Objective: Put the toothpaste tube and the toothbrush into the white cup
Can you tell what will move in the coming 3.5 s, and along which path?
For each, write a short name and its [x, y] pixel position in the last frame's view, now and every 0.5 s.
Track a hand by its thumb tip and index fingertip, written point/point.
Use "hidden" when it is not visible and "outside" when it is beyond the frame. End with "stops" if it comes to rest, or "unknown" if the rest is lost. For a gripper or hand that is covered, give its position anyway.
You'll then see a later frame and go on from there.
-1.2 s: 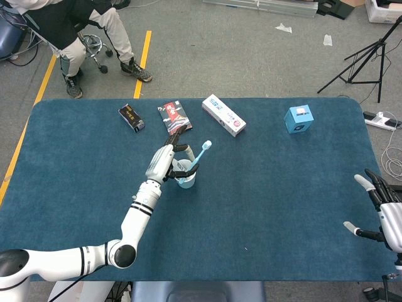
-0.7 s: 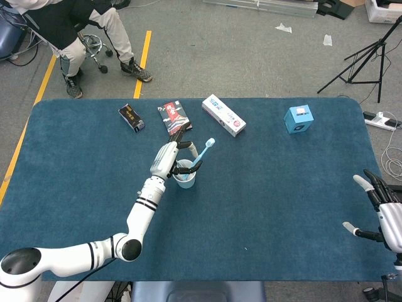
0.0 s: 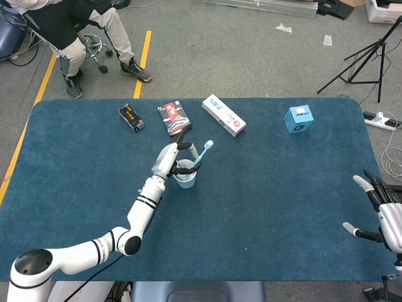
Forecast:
light blue toothbrush: [199, 159] [200, 162] [201, 163] [200, 165] [193, 169] [181, 177] stops
left robot hand: [202, 162]/[197, 157] [203, 165]/[199, 160] [205, 166]/[200, 161] [204, 166]/[200, 161] [203, 167]/[201, 161] [200, 167]/[201, 158] [189, 169]/[190, 158] [174, 172]/[175, 158]

